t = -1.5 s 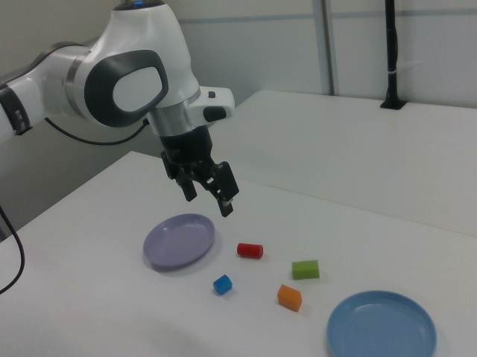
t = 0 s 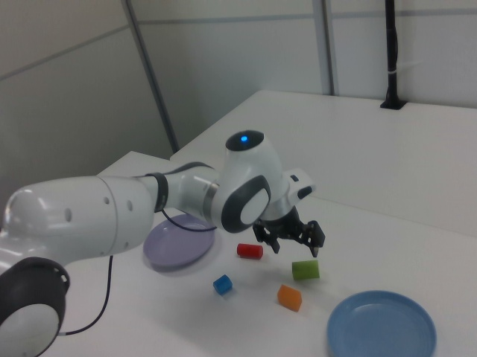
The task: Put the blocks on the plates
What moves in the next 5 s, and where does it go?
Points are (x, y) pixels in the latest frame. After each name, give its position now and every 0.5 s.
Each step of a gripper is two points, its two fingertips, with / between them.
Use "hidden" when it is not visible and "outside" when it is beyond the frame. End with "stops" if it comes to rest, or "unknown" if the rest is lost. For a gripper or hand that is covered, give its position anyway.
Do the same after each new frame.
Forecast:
green block: (306, 270) (306, 270) (307, 270) (313, 264) (336, 277) (370, 307) (387, 319) (389, 318) stops
orange block: (290, 297) (290, 297) (290, 297) (290, 297) (290, 297) (290, 297) (290, 297) (290, 297) (290, 297) (307, 304) (329, 312)
gripper: (314, 254)/(279, 251) (317, 261)/(282, 259) (326, 267)/(291, 267) (323, 267)/(297, 268) (356, 256)/(328, 254) (403, 315)/(371, 307) (405, 316)/(369, 307) (376, 294)/(335, 282) (309, 298)/(276, 283) (302, 309)/(277, 298) (319, 294)/(300, 286)

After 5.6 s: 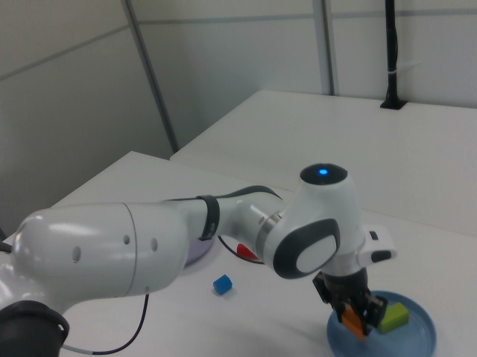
orange block: (355, 322) (354, 331) (354, 335) stops
red cylinder block: (250, 251) (250, 251) (250, 251) (250, 251) (250, 251) (242, 244) (228, 233) (214, 222) (188, 226) (178, 230) (180, 232)
gripper: (367, 331)/(345, 321) (368, 344)/(344, 332) (365, 293)/(326, 278) (292, 247)/(257, 243) (263, 247)/(230, 246) (263, 255)/(231, 255) (263, 254)/(241, 253) (234, 227)/(213, 226) (196, 233)/(177, 231) (192, 235)/(169, 232) (209, 235)/(181, 232)

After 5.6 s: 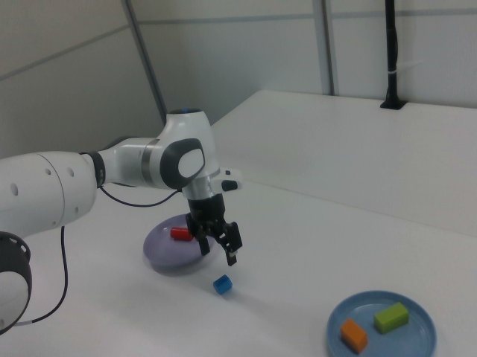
small blue block: (223, 285) (223, 285) (223, 284) (223, 283) (217, 278) (187, 259) (178, 254) (173, 252) stops
gripper: (232, 263)/(207, 253) (238, 283)/(217, 270) (234, 289)/(219, 279) (231, 292)/(221, 285) (231, 276)/(222, 270) (195, 251)/(184, 246) (194, 242)/(178, 236) (203, 224)/(180, 214) (214, 232)/(188, 222) (213, 228)/(186, 215) (216, 210)/(187, 198)

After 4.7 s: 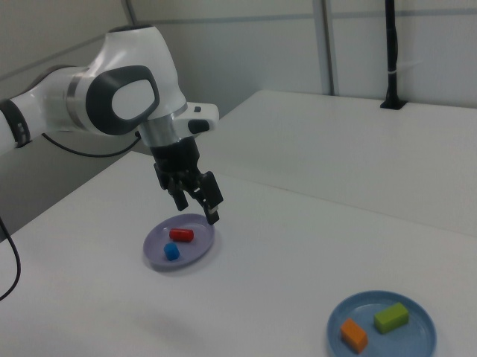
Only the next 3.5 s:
gripper: (214, 222)/(186, 210) (220, 206)/(191, 194) (225, 216)/(192, 205) (217, 210)/(183, 200) (213, 209)/(180, 198) (220, 203)/(187, 192) stops

